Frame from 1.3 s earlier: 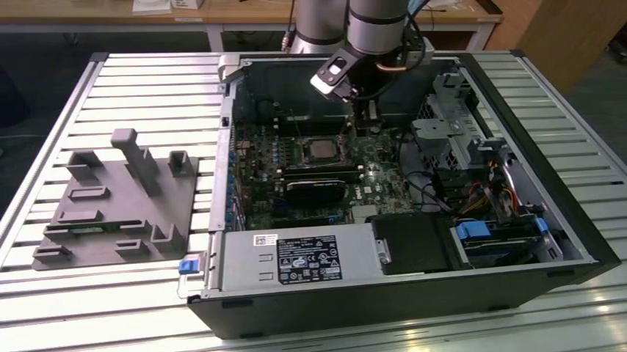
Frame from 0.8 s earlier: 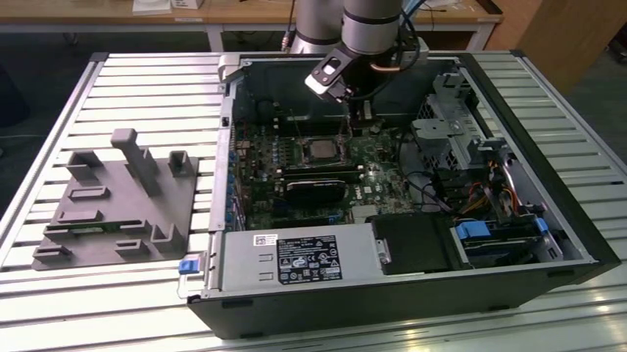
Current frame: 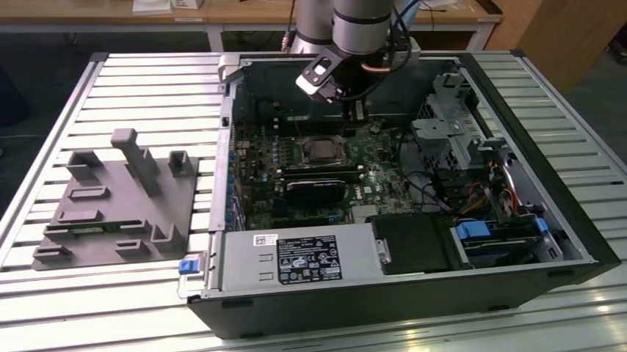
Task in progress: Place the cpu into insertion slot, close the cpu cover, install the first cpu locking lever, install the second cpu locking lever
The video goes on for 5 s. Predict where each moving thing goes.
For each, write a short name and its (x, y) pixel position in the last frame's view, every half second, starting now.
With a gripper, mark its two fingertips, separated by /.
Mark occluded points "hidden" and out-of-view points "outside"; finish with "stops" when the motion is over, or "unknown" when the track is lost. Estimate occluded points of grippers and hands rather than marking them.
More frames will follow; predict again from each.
gripper: (348, 141)/(348, 141) (344, 141)/(344, 141) (340, 142)/(340, 141) (336, 143)/(336, 142) (333, 144)/(333, 144) stops

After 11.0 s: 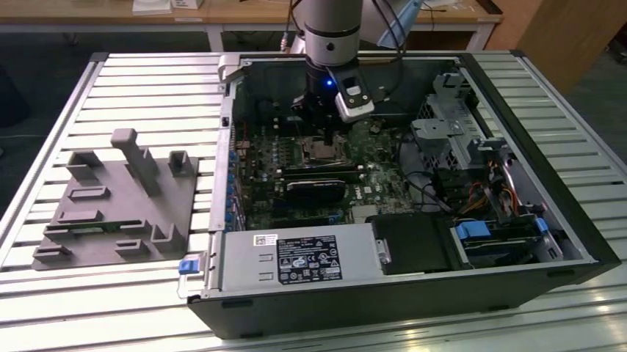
metal cpu locking lever: (331, 149) (331, 149) (330, 150) (329, 151) (328, 152) (327, 154) (327, 155) (326, 157) stops
gripper: (329, 148)/(329, 148) (329, 148)/(329, 148) (327, 149)/(326, 149) (326, 149)/(326, 149) (325, 149)/(325, 149) (322, 150)/(322, 150) (319, 151)/(319, 151) (316, 152)/(315, 152) (312, 153)/(312, 153) stops

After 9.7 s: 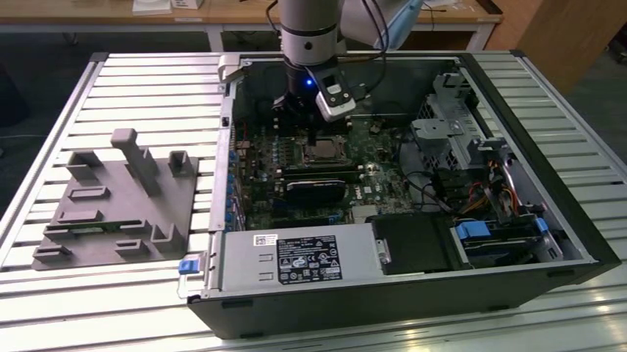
gripper: (313, 148)/(313, 148) (319, 148)/(319, 148) (326, 147)/(325, 147) (327, 147)/(327, 147) (327, 143)/(327, 143) (327, 142)/(327, 142) (327, 141)/(327, 141) (327, 141)/(327, 141) (325, 141)/(325, 141) (318, 142)/(318, 142) (310, 142)/(310, 142)

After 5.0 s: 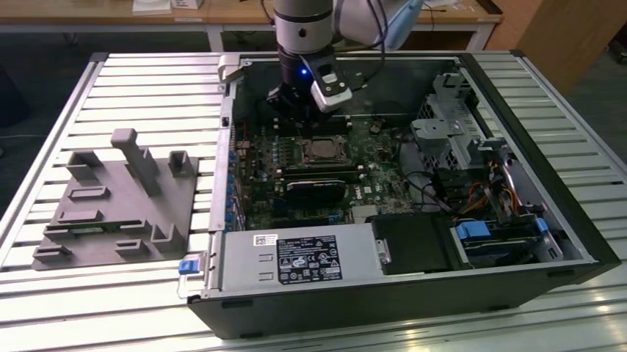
metal cpu locking lever: (297, 125) (297, 125) (297, 125) (297, 125) (297, 125) (297, 125) (297, 125) (301, 124) (304, 125) (309, 127) (313, 129)
gripper: (310, 142)/(310, 142) (302, 143)/(302, 143) (297, 142)/(297, 142) (293, 138)/(293, 138) (289, 129)/(289, 129) (289, 125)/(288, 125) (289, 125)/(289, 125) (295, 124)/(295, 124) (305, 124)/(304, 124) (311, 123)/(311, 123) (311, 124)/(311, 124)

